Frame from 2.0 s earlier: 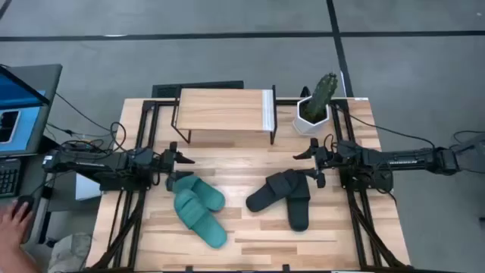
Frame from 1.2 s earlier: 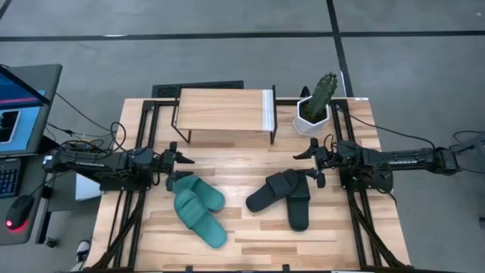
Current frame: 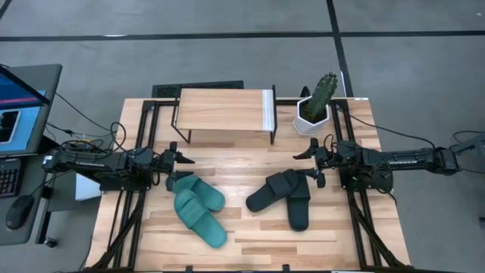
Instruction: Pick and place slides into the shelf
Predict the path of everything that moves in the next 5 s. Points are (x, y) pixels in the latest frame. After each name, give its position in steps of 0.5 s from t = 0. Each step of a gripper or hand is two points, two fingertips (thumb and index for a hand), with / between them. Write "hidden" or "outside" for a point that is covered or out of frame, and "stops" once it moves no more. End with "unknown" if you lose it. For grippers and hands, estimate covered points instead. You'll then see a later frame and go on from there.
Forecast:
robot's left gripper: (196, 164)/(195, 173) (196, 164)/(195, 173) (196, 163)/(195, 172) (196, 159)/(196, 169) (193, 167)/(190, 176) (184, 182)/(184, 186) (179, 186)/(180, 190) (177, 188)/(178, 192) stops

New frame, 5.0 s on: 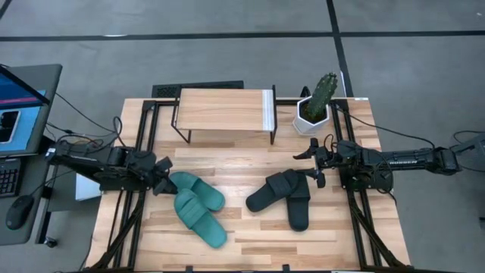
green slide sandal: (200, 218) (200, 218) (200, 218) (200, 219) (199, 219) (191, 209) (191, 176) (200, 130) (193, 137) (186, 144) (181, 158)
robot's left gripper: (178, 190)/(178, 194) (178, 191)/(178, 196) (180, 195)/(181, 201) (182, 198)/(183, 201) (184, 202)/(183, 202) (174, 185)/(174, 186) (176, 154)/(175, 156) (180, 107)/(180, 109) (174, 94)/(174, 96) (166, 118)/(166, 120) (158, 142)/(158, 143)

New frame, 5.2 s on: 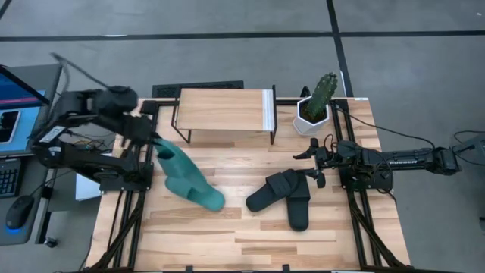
green slide sandal: (180, 165) (173, 162) (190, 134) (189, 122) (187, 115) (189, 111) (192, 108) (193, 106) (194, 106) stops
human hand: outside outside outside outside outside outside outside (127, 271)/(132, 262) (128, 271)/(134, 258) (130, 269)/(138, 253) outside
robot's left gripper: (165, 144)/(165, 145) (162, 139)/(162, 141) (178, 114)/(178, 116) (180, 102)/(180, 103) (175, 95)/(175, 96) (182, 86)/(182, 89) (185, 77)/(185, 80) (188, 75)/(188, 78) (189, 74)/(190, 77) (188, 71)/(189, 77) (189, 68)/(190, 77)

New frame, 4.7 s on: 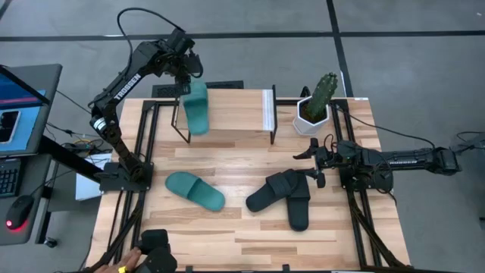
robot's left gripper: (188, 69)/(190, 77) (189, 69)/(191, 78) (203, 89)/(203, 98) (204, 129)/(202, 136) (182, 134)/(182, 143) (184, 146)/(188, 150) (204, 177)/(204, 182) (208, 189)/(210, 195) (203, 192)/(204, 197) (188, 188)/(192, 191) (191, 187)/(193, 191)

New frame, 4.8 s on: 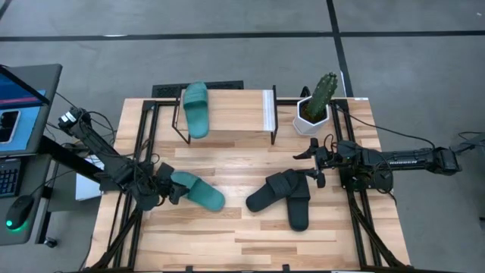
robot's left gripper: (187, 187)/(191, 190) (203, 208)/(203, 213) (217, 226)/(215, 233) outside (152, 226)/(145, 232) (194, 170)/(192, 176) (187, 182)/(186, 188) (198, 170)/(198, 175) (206, 166)/(207, 172) (214, 170)/(215, 176) (211, 171)/(212, 176)

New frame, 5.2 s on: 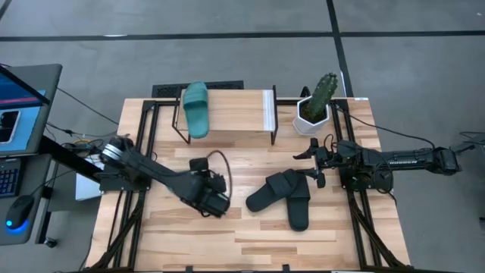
green slide sandal: hidden (195, 190) (195, 190) (195, 190) (195, 190) (195, 190) (195, 190) (195, 189) (199, 187) (215, 190) (231, 193)
robot's left gripper: (207, 177)/(207, 182) (200, 175)/(201, 180) (194, 178)/(195, 183) (192, 177)/(194, 182) (187, 181)/(189, 186) (187, 182)/(190, 186) (187, 183)/(187, 183) (188, 182)/(189, 184) (198, 173)/(198, 175) (211, 178)/(212, 180) (227, 181)/(228, 183)

